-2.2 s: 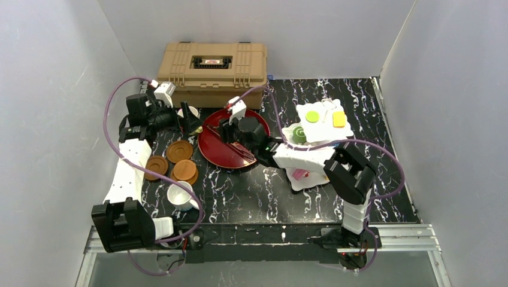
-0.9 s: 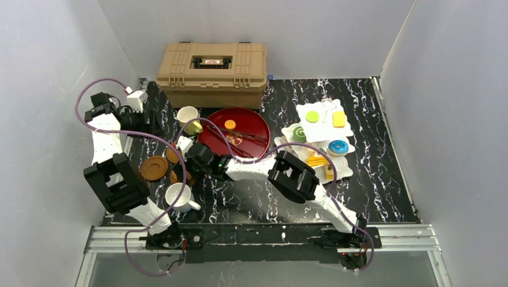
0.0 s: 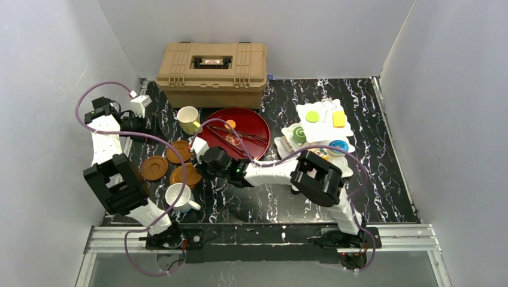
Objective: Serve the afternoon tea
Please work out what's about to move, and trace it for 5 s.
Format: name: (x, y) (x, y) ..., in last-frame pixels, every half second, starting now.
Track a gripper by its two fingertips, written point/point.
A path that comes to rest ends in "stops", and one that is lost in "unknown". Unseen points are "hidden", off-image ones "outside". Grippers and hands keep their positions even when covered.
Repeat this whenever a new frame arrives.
brown wooden coaster: (187, 174) (208, 179) (228, 185) (234, 187) (240, 191) (241, 192) hidden hidden (241, 192) hidden hidden
white mug: (182, 197) (182, 197) (182, 197) (182, 197) (182, 197) (182, 197) (182, 197) (182, 197) (181, 196) (199, 187) (216, 181)
robot's right gripper: (197, 170)/(200, 167) (236, 183)/(236, 182) (231, 182)/(235, 178) (216, 179)/(219, 175) (228, 182)/(232, 178) (201, 194)/(212, 175) (191, 212)/(198, 193) (193, 207)/(198, 192) (194, 201)/(195, 199) (205, 197)/(206, 195) (237, 189)/(239, 186)

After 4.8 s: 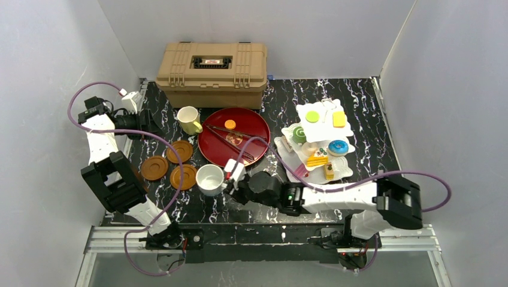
brown wooden coaster: (184, 176) (184, 176) (184, 176) (184, 176) (184, 176) (184, 176) (184, 176) (186, 176) (190, 177) (199, 181) (199, 181)
white mug: (211, 180) (226, 184) (242, 187) stops
robot's left gripper: (151, 134)/(165, 134) (153, 136)/(166, 137) (155, 143)/(168, 149) (161, 160)/(168, 173) (162, 170)/(166, 186) (173, 173)/(174, 190) (173, 174)/(171, 188) (171, 168)/(170, 181) (181, 170)/(178, 183) (173, 152)/(175, 166) (161, 144)/(169, 154)
robot's right gripper: (224, 189)/(225, 186) (248, 192)/(250, 190) (253, 196)/(255, 193) (251, 194)/(253, 192) (252, 194)/(253, 192) (239, 185)/(256, 167) (233, 170)/(250, 153) (232, 169)/(250, 152) (235, 165)/(253, 149) (223, 145)/(240, 134) (198, 135)/(213, 124)

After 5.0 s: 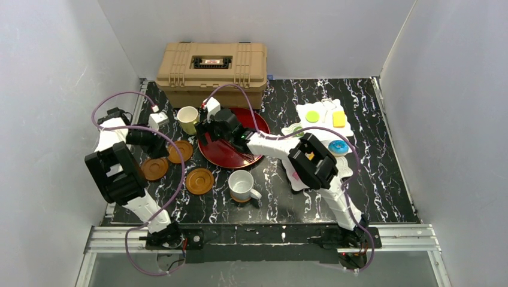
yellow mug: (189, 120) (189, 119) (188, 119) (187, 120) (186, 122) (184, 137) (187, 156) (194, 172) stops
robot's left gripper: (161, 144)/(169, 154) (157, 146)/(165, 154) (157, 148)/(165, 156) (156, 148)/(163, 156) (156, 149)/(162, 156) (141, 140)/(151, 143) (143, 141)/(153, 142) (145, 138)/(155, 139) (146, 138)/(156, 139) (146, 137)/(158, 138) (148, 133)/(160, 134)
robot's right gripper: (197, 135)/(212, 124) (200, 132)/(203, 130) (190, 128)/(200, 121) (191, 129)/(197, 124) (192, 130)/(193, 128) (189, 142)/(191, 140) (198, 168)/(200, 165) (203, 178)/(205, 175) (204, 182)/(206, 179) (197, 188)/(209, 170) (197, 134)/(214, 119)

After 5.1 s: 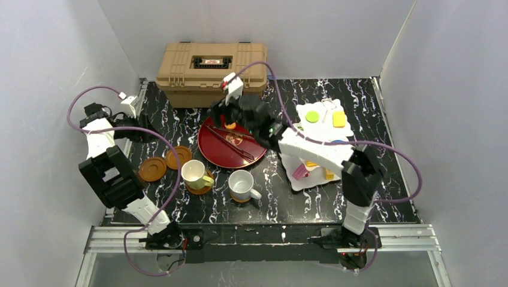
metal tongs: (235, 140) (235, 140) (235, 140) (234, 139) (233, 139) (212, 108) (192, 80) (188, 84) (185, 92) stops
robot's left gripper: (151, 133)/(163, 135) (157, 133)/(168, 136) (157, 133)/(168, 136) (156, 132)/(167, 135) (156, 130)/(167, 133) (163, 121)/(174, 125) (176, 110)/(186, 120) (181, 110)/(189, 121) (183, 107)/(187, 114) (184, 110)/(186, 113) (180, 107)/(182, 110)
robot's right gripper: (208, 113)/(223, 102) (226, 139)/(236, 132) (227, 140)/(236, 134) (220, 138)/(225, 133) (224, 144)/(226, 142) (210, 114)/(210, 114) (184, 84)/(184, 84) (180, 89)/(180, 89) (176, 97)/(176, 97) (169, 104)/(180, 99) (179, 111)/(204, 100)

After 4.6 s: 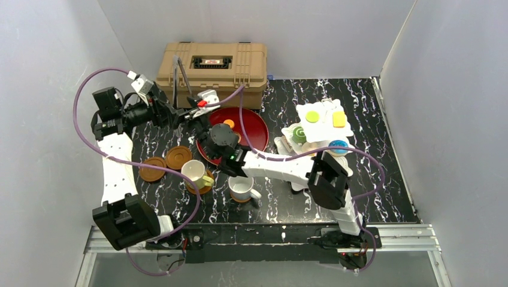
metal tongs: (181, 91) (181, 91) (181, 91) (181, 91) (181, 91) (184, 91) (190, 92) (201, 98) (218, 101) (219, 108) (222, 107)
robot's left gripper: (181, 109)/(183, 112) (180, 107)/(182, 110) (180, 106)/(183, 109) (181, 107)/(184, 109) (181, 107)/(184, 110) (181, 108)/(184, 111) (176, 103)/(187, 116) (178, 109)/(189, 120) stops
robot's right gripper: (165, 105)/(186, 98) (188, 100)/(212, 90) (180, 101)/(199, 91) (177, 92)/(197, 84) (167, 93)/(187, 84) (171, 99)/(186, 91) (177, 98)/(191, 91) (193, 97)/(208, 90) (210, 93)/(224, 88) (213, 108)/(227, 102) (219, 106)/(232, 101)

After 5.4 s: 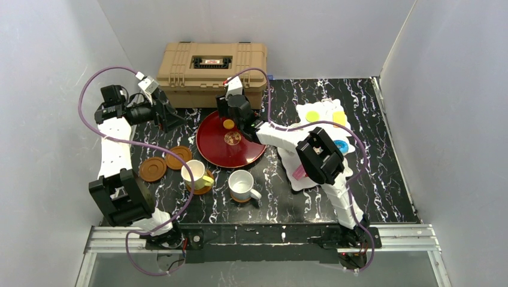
metal tongs: (225, 105) (226, 105) (226, 105) (226, 93) (243, 82) (289, 89) (310, 98) (313, 103) (311, 104) (307, 96) (278, 92)
round orange biscuit: (229, 124) (230, 124) (230, 124) (229, 114) (243, 106) (284, 115) (308, 125) (316, 128) stops
robot's right gripper: (220, 103)/(232, 99) (221, 103)/(230, 100) (221, 104)/(229, 101) (219, 94)/(228, 90) (234, 81)/(244, 77) (280, 86)/(291, 82) (303, 101)/(315, 97) (308, 99)/(319, 96) (305, 100)/(322, 95) (299, 96)/(309, 92) (270, 93)/(278, 89)

